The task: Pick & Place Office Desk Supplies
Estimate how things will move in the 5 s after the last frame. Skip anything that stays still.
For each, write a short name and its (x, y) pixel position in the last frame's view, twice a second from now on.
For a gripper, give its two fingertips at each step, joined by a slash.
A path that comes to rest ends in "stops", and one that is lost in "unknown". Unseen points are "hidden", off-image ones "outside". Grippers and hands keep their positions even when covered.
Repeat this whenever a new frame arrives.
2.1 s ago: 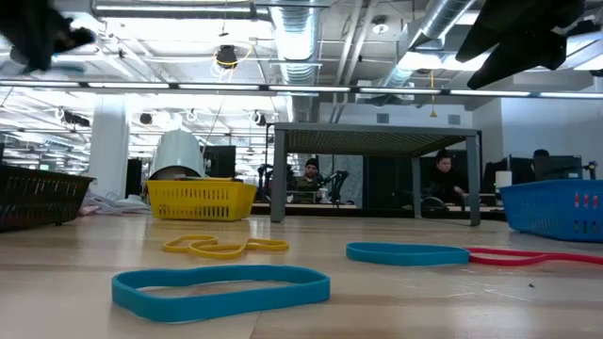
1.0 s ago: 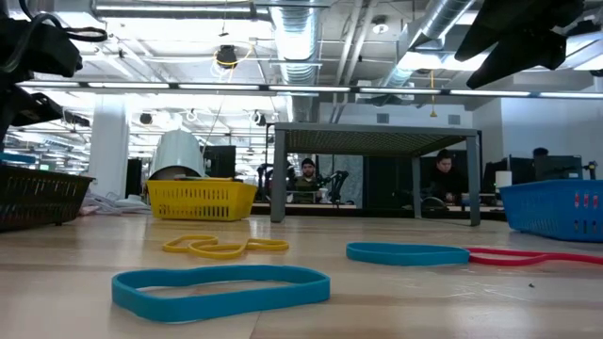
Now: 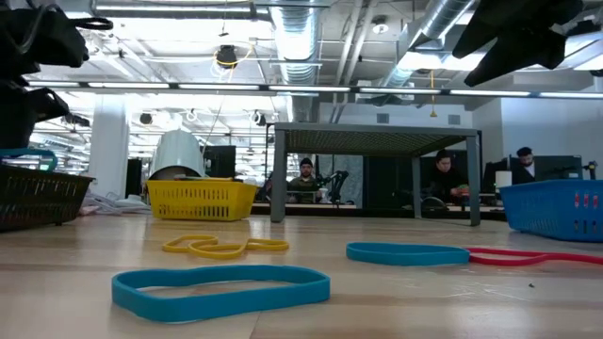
teal rubber band: (17, 162) (20, 186) (21, 199) hidden hidden hidden hidden hidden hidden hidden hidden
yellow rubber band: (223, 247) (223, 247) (223, 247) (223, 247) (223, 247) (223, 247) (223, 247) (223, 247) (223, 247) (225, 247) (193, 198)
robot's left gripper: (16, 154)/outside outside (0, 179)/outside (11, 172)/outside (106, 112)/(72, 83) (172, 153)/(119, 140) (206, 205)/(142, 208) (207, 237)/(137, 249) (177, 244)/(146, 246) (160, 246)/(159, 246) (170, 149)/(170, 149)
robot's right gripper: (455, 57)/(467, 82) (455, 55)/(466, 82) (453, 52)/(465, 80) (454, 51)/(465, 79) (454, 51)/(465, 79) (454, 51)/(465, 80) (455, 56)/(466, 85) (454, 54)/(464, 83) (453, 54)/(464, 83) (449, 44)/(459, 76) (449, 45)/(459, 76)

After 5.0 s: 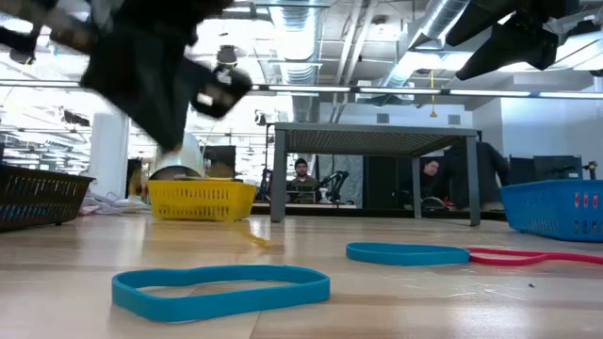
yellow rubber band: (193, 198) (178, 138) (136, 95) (62, 63) (26, 93) (19, 122) (32, 149) (42, 168) (47, 173) (51, 177) hidden
robot's left gripper: (170, 149)/(170, 149) (176, 58)/(176, 58) (152, 21)/(152, 21) outside (51, 30)/(51, 30) (3, 105)/(3, 105) outside outside outside outside outside
robot's right gripper: (449, 45)/(459, 76) (451, 43)/(460, 75) (457, 40)/(464, 73) (457, 40)/(464, 73) (455, 39)/(462, 72) (453, 38)/(461, 71) (451, 38)/(459, 70) (449, 38)/(458, 70) (449, 38)/(458, 70) (450, 37)/(458, 70) (458, 27)/(464, 63)

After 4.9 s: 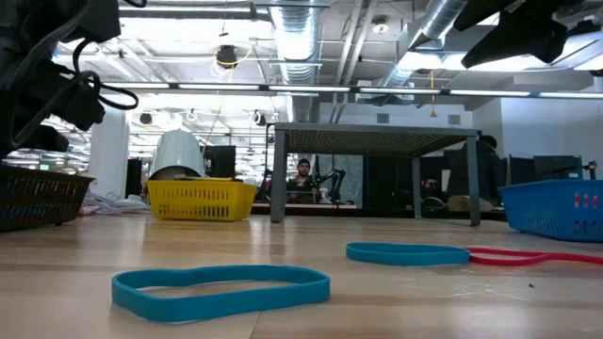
red rubber band: (537, 257) (537, 257) (537, 257) (537, 257) (537, 257) (537, 257) (537, 257) (537, 257) (537, 257) (537, 257) (526, 234)
robot's left gripper: outside outside (6, 190)/outside (26, 147)/(1, 120) outside (237, 62)/(219, 45) (248, 44)/(233, 27) (249, 43)/(235, 27) (247, 46)/(233, 31) (245, 51)/(230, 36) (244, 52)/(230, 37)
robot's right gripper: (456, 29)/(462, 64) (457, 27)/(463, 63) (458, 28)/(464, 64) (457, 29)/(463, 64) outside/(431, 28) (483, 74)/(481, 104) (551, 209)/(545, 215) (587, 243)/(578, 237) (591, 275)/(582, 266) (592, 277)/(591, 277) (547, 221)/(547, 221)

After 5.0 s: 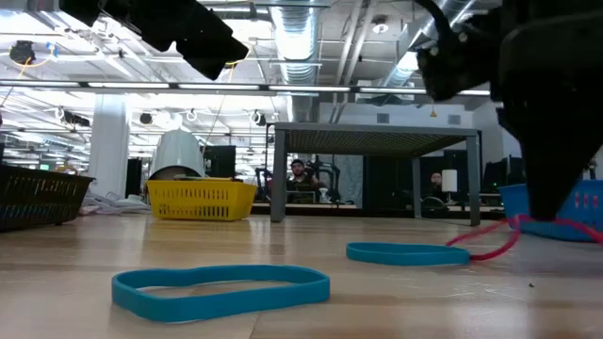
red rubber band: (526, 234) (468, 147) (410, 59) (365, 25) (327, 27) (310, 20) (298, 15) (275, 6) (187, 14) (96, 45) (17, 85)
robot's left gripper: (244, 52)/(230, 37) (250, 41)/(236, 24) (280, 34)/(272, 9) (291, 40)/outside (306, 33)/outside (294, 15)/outside outside outside outside outside (67, 59)/(67, 59)
robot's right gripper: (547, 221)/(547, 221) (491, 128)/(491, 128) (411, 38)/(411, 38) (364, 13)/(364, 13) (336, 15)/(336, 15) (320, 16)/(320, 16) (322, 14)/(323, 15) outside/(325, 22) outside/(324, 5) (400, 5)/(410, 9) (450, 19)/(457, 33)

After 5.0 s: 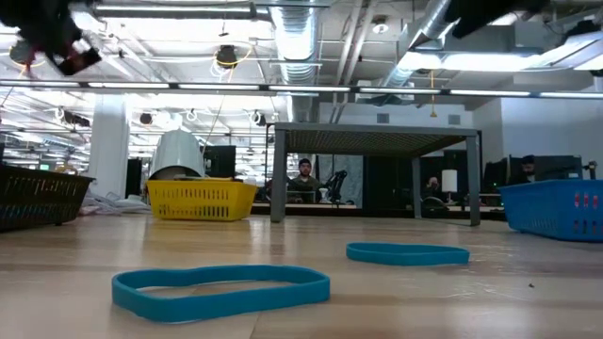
red rubber band: (17, 85) (20, 128) (17, 154) hidden hidden hidden hidden hidden hidden hidden hidden
teal rubber band: (407, 253) (407, 253) (407, 253) (407, 253) (407, 253) (408, 253) (410, 243) (408, 188) (406, 132) (396, 80) (351, 41)
robot's left gripper: (67, 59)/(67, 59) (23, 99)/(23, 99) (14, 132)/(13, 132) (10, 154)/outside (42, 145)/(10, 126) (106, 83)/(67, 46) outside outside outside (220, 16)/outside (272, 48)/(254, 48)
robot's right gripper: (450, 19)/(457, 33) (430, 77)/(437, 89) (398, 80)/(399, 98) (421, 66)/(411, 91) (429, 160)/(416, 172) (456, 200)/(436, 210) (481, 277)/(455, 269) (458, 273)/(457, 272) (437, 193)/(437, 193) (404, 49)/(404, 49) outside

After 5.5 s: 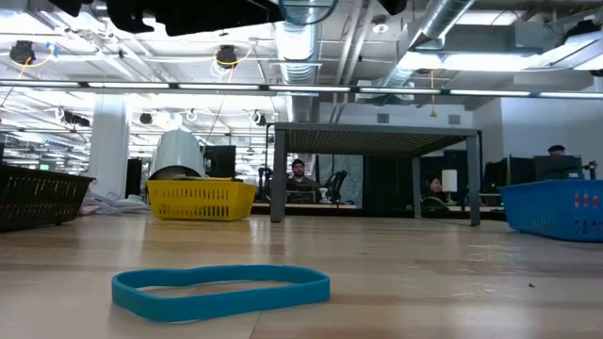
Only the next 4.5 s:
teal rubber band: (308, 5) (292, 3) (275, 2) (264, 1) hidden hidden (20, 34) (17, 112) (10, 141) hidden
robot's left gripper: (283, 11)/(265, 13) outside outside outside outside outside (64, 71)/(63, 71) (4, 114)/(4, 114) outside outside
robot's right gripper: outside outside outside outside outside outside outside/(294, 19) outside outside/(300, 17) (294, 3)/(300, 25)

